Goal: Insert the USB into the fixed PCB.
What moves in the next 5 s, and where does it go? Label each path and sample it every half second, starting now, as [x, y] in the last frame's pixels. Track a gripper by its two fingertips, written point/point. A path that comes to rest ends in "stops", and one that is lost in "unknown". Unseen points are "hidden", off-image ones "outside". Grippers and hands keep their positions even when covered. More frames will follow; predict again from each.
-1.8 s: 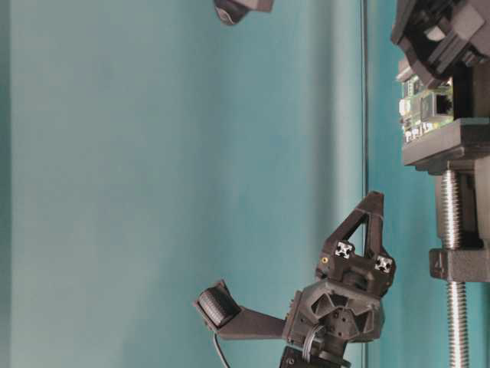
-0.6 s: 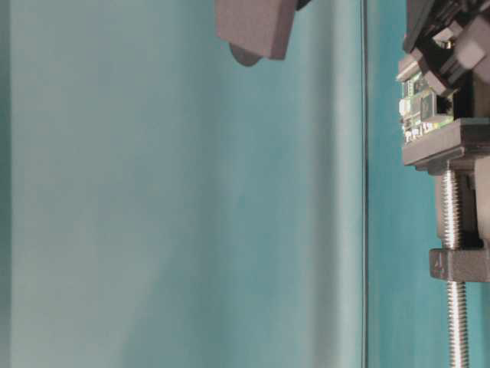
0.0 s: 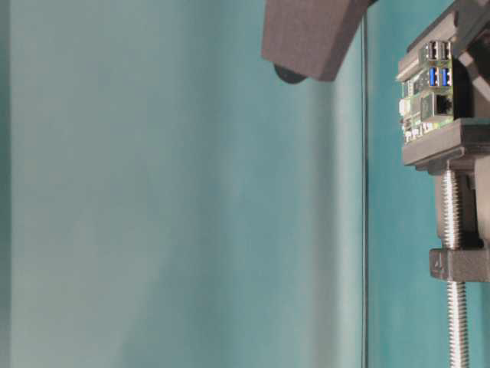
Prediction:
black USB cable plug: hidden hidden hidden hidden hidden hidden [470, 25] hidden hidden [486, 18] [481, 22]
right gripper: [487, 94]/[457, 52] [488, 58]/[462, 18] outside outside outside outside outside outside outside outside outside

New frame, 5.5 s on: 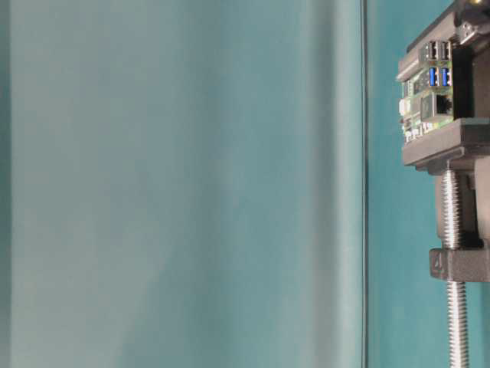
black USB cable plug: [474, 28] [462, 43] [452, 48] [442, 51] hidden hidden hidden hidden hidden hidden hidden
right gripper: [482, 33]/[472, 18] [469, 49]/[459, 34] [458, 54]/[449, 39] [448, 57]/[439, 43] [444, 59]/[435, 44] [440, 60]/[432, 45] [441, 59]/[433, 45] [448, 58]/[440, 43] [448, 56]/[440, 41] [445, 54]/[438, 39] [443, 52]/[436, 37]

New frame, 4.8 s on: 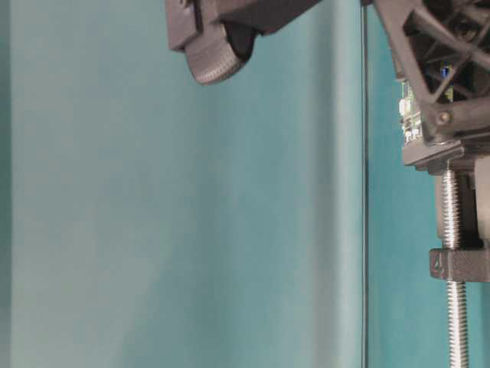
right gripper: [443, 53]/[436, 38] [443, 51]/[436, 36] [443, 50]/[437, 35] [443, 50]/[438, 35] [443, 52]/[438, 33] [443, 60]/[438, 26] [437, 55]/[430, 11] [423, 48]/[415, 5] outside outside outside

